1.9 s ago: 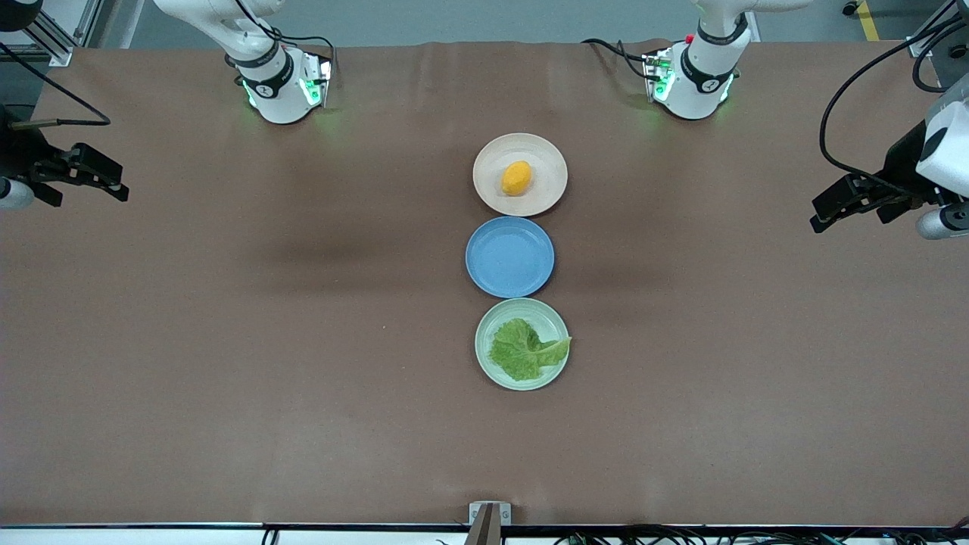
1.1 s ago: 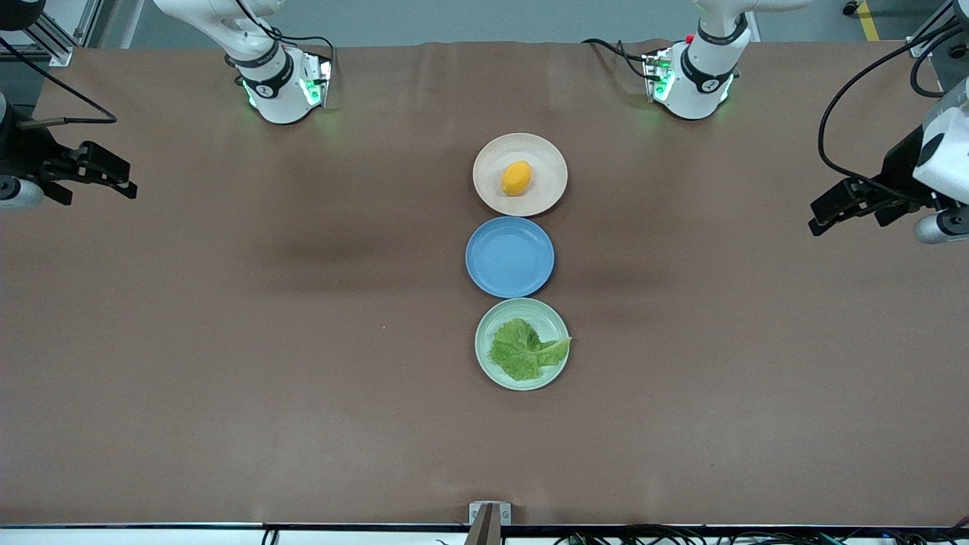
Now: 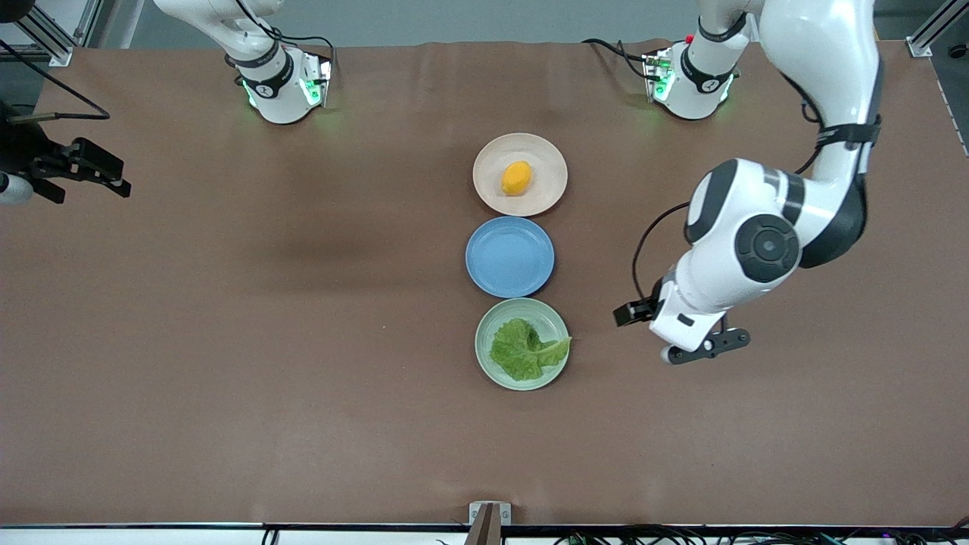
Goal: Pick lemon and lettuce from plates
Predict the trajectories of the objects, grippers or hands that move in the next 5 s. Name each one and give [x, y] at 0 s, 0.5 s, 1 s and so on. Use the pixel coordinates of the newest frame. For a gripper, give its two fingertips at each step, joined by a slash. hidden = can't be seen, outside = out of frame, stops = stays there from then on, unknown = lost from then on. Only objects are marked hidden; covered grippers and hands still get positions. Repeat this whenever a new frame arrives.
yellow lemon: [516, 179] [516, 179] [516, 179] [516, 179] [516, 179] [516, 179] [516, 179] [515, 182] [514, 185] [500, 199] [413, 240]
green lettuce leaf: [527, 350] [527, 350] [527, 350] [527, 350] [527, 350] [527, 350] [524, 352] [523, 350] [583, 334] [661, 310] [689, 303]
robot's left gripper: [627, 320]/[673, 308] [541, 348]/[581, 332] [502, 350]/[538, 333] [503, 344]/[537, 331] [508, 333]/[538, 323] [512, 330]/[533, 323] [520, 328]/[523, 327] [515, 325]/[517, 324] [581, 303]/[583, 303] [658, 279]/[660, 278] [684, 277]/[686, 276]
robot's right gripper: [67, 198]/[127, 192] [82, 222]/[140, 217] [144, 266]/[196, 265] [268, 223]/[317, 236] [402, 175]/[442, 194] [474, 157]/[508, 176] [488, 170]/[518, 190] [503, 170]/[530, 190] [507, 176]/[526, 190] [494, 189]/[515, 202] [407, 236]/[434, 246]

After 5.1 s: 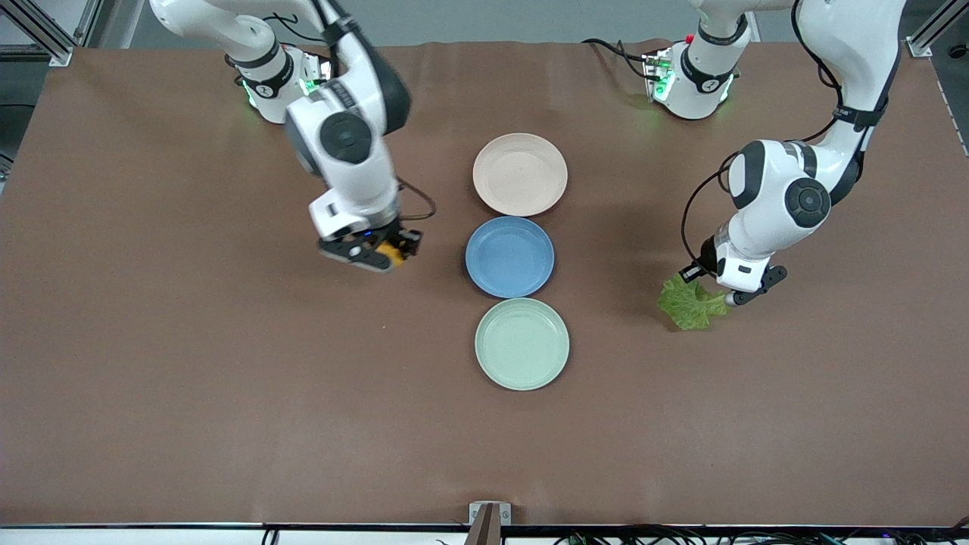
yellow lemon: [391, 250] [289, 289] [260, 301] [268, 304] [276, 301] stops
robot's left gripper: [686, 277]/[687, 277] [685, 277]/[687, 275] [679, 284]/[704, 272] [708, 265]/[749, 257] [786, 228]/[839, 221] [841, 211]/[900, 201] [856, 206]/[917, 197] [853, 208]/[913, 200] stops
robot's right gripper: [376, 247]/[403, 255] [273, 286]/[301, 288] [248, 299]/[273, 296] [255, 303]/[279, 300] [262, 303]/[287, 299] [234, 311]/[272, 305] [182, 303]/[226, 299] [121, 275]/[174, 272] [87, 275]/[140, 274] [80, 276]/[135, 275] [70, 255]/[125, 255]

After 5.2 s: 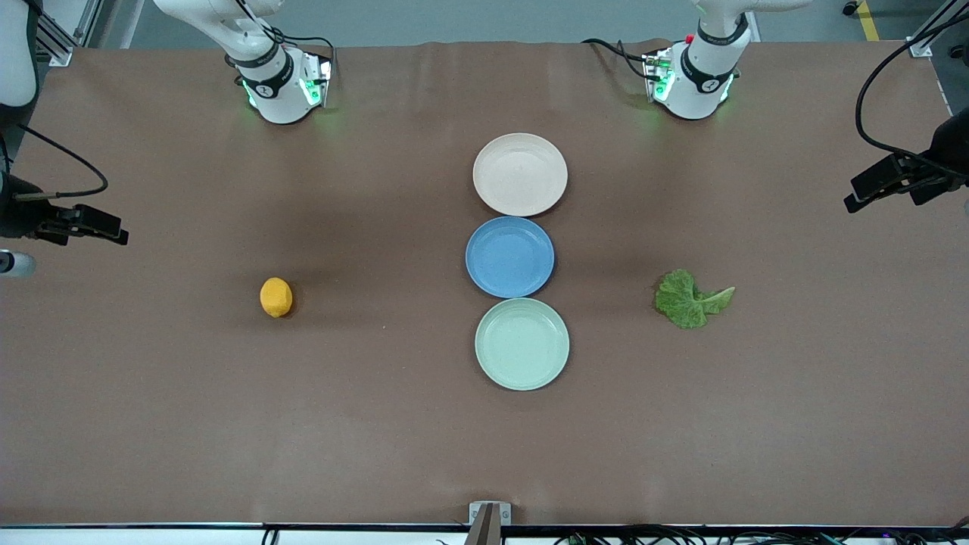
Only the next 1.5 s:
robot's right gripper: [69, 241]/[124, 240] [69, 223]/[125, 221] [62, 211]/[120, 208] [61, 204]/[120, 200]

